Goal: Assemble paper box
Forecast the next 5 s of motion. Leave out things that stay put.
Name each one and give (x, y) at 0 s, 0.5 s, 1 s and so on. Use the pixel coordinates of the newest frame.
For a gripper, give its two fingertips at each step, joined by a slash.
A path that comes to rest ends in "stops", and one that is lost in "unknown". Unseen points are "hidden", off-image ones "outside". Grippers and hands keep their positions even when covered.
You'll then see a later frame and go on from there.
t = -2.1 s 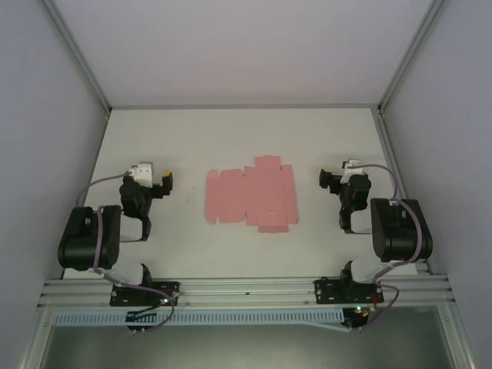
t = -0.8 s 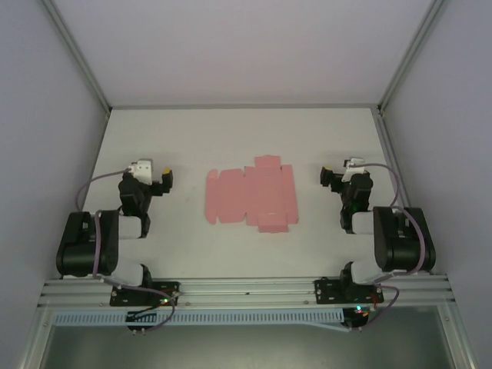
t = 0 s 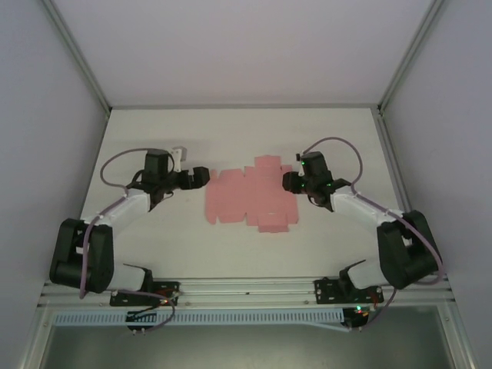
pink paper box: (252, 195) (251, 195) (254, 190) (258, 187) (259, 185) (256, 189) (242, 151) (248, 148) (245, 162) (241, 176) (234, 190)
robot's left gripper: (185, 173)/(207, 171) (200, 194)/(219, 189) (214, 192)/(227, 188) (221, 185)/(229, 184) (236, 176)/(242, 176) (228, 176)/(228, 176) (217, 153)/(217, 153) (210, 152)/(210, 153) (206, 151)/(206, 151) (183, 166)/(203, 167) (166, 188)/(192, 183)
robot's right gripper: (287, 177)/(297, 178) (289, 192)/(292, 193) (288, 191)/(290, 191) (288, 193)/(291, 194) (287, 195)/(290, 196) (292, 190)/(303, 192) (296, 174)/(315, 176) (288, 164)/(297, 161) (289, 160)/(289, 160) (282, 174)/(282, 174) (275, 191)/(275, 191)

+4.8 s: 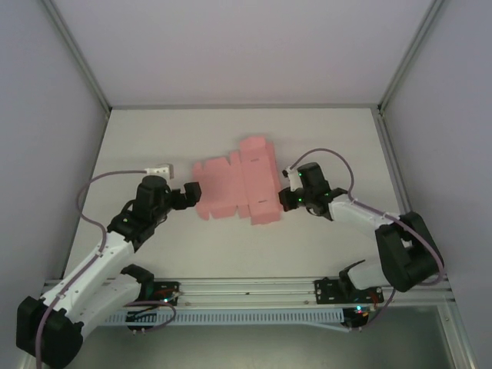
pink paper box: (239, 184) (228, 198) (229, 204) (229, 204) (230, 207) (227, 203) (226, 199) (228, 198) (229, 197) (233, 202) (235, 206)
robot's left gripper: (168, 186)/(194, 182) (166, 179)/(193, 174) (167, 148)/(194, 144) (180, 146)/(206, 147) (194, 162)/(218, 168) (189, 160)/(215, 161) (170, 171)/(192, 169) (192, 176)/(198, 176) (202, 175)/(202, 175) (218, 185)/(218, 185) (226, 192)/(226, 192)
robot's right gripper: (280, 194)/(280, 194) (270, 185)/(270, 185) (264, 179)/(264, 179) (265, 180)/(265, 180) (264, 179)/(264, 179) (262, 182)/(262, 182) (267, 179)/(267, 179) (266, 179)/(267, 178) (266, 179)/(266, 179) (267, 182)/(267, 182) (268, 185)/(268, 184)

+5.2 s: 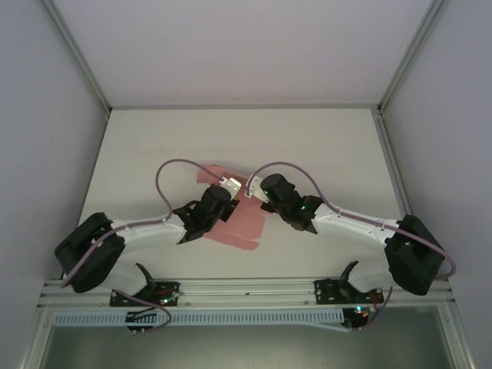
pink paper box: (235, 206) (240, 208) (242, 206) (243, 207) stops
robot's left gripper: (221, 187)/(234, 195) (176, 169)/(204, 171) (159, 167)/(184, 162) (183, 161)/(202, 161) (203, 178)/(215, 182) (215, 184)/(223, 188) (222, 196)/(230, 201) (223, 193)/(231, 198) (225, 186)/(227, 186) (226, 182)/(227, 182) (218, 185)/(227, 187)

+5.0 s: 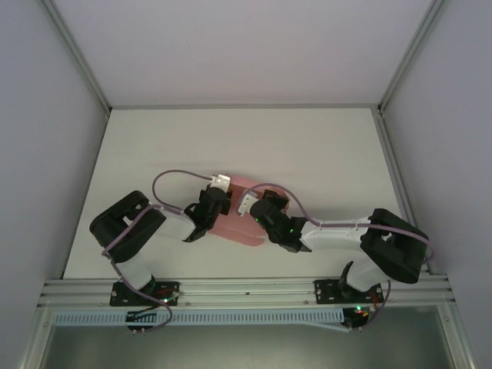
pink paper box: (245, 210) (245, 209) (241, 206) (235, 200) (232, 200) (230, 202) (238, 199) stops
robot's left gripper: (218, 185)/(227, 188) (221, 182)/(231, 185) (224, 183)/(224, 183) (210, 174)/(210, 174) (206, 175)/(206, 175) (206, 178)/(206, 178) (213, 177)/(213, 177) (212, 173)/(212, 173) (206, 174)/(206, 174) stops
robot's right gripper: (267, 191)/(267, 191) (267, 191)/(267, 191) (266, 191)/(267, 188) (259, 168)/(289, 150) (265, 162)/(295, 150) (251, 171)/(278, 157) (253, 164)/(280, 155) (271, 165)/(299, 160) (282, 185)/(310, 183) (272, 179)/(299, 177) (256, 178)/(282, 172)

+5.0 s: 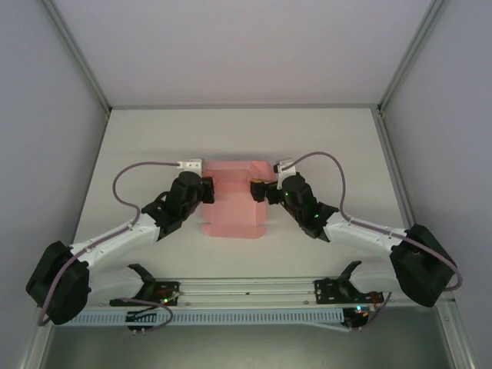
pink paper box: (236, 198) (233, 196) (223, 194) (222, 200) (220, 202) (218, 202) (220, 201) (225, 197) (231, 194) (234, 196) (233, 200)
robot's left gripper: (209, 176)/(209, 176) (205, 175)/(205, 175) (194, 173)/(194, 173) (199, 176)/(199, 176) (199, 177)/(199, 177) (195, 179)/(195, 179) (197, 180)/(197, 180) (201, 179)/(201, 179) (202, 174)/(202, 174) (213, 172)/(213, 172) (213, 172)/(213, 172)
robot's right gripper: (256, 178)/(282, 172) (254, 176)/(280, 170) (289, 166)/(316, 165) (260, 178)/(273, 168) (240, 185)/(248, 176) (241, 185)/(250, 176) (235, 185)/(244, 176) (244, 167)/(245, 166) (251, 162)/(252, 162) (265, 168)/(265, 168) (262, 162)/(275, 165)

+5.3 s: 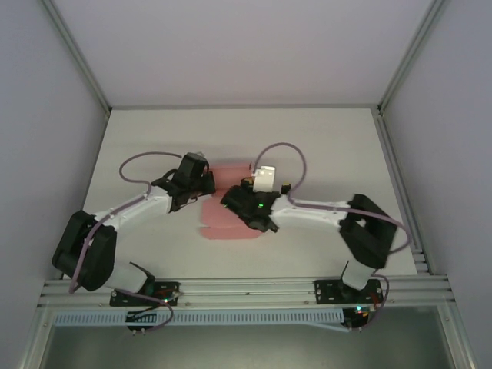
pink paper box: (232, 201) (226, 202) (220, 203) (217, 202) (219, 199) (221, 196) (221, 195) (228, 186) (240, 178) (244, 179) (244, 179)
robot's left gripper: (208, 179)/(208, 179) (198, 171)/(198, 171) (224, 168)/(224, 168) (240, 179)/(239, 184) (245, 165)/(245, 192) (166, 151)/(197, 156) (147, 178)/(176, 171) (147, 180)/(176, 172) (158, 182)/(186, 176) (180, 168)/(206, 168) (203, 153)/(220, 161)
robot's right gripper: (255, 178)/(283, 182) (228, 183)/(253, 178) (268, 177)/(289, 183) (286, 186)/(308, 197) (287, 190)/(312, 199) (255, 182)/(278, 179) (232, 186)/(243, 179) (242, 181)/(243, 181) (264, 191)/(268, 191) (259, 172)/(285, 172) (263, 161)/(280, 155)

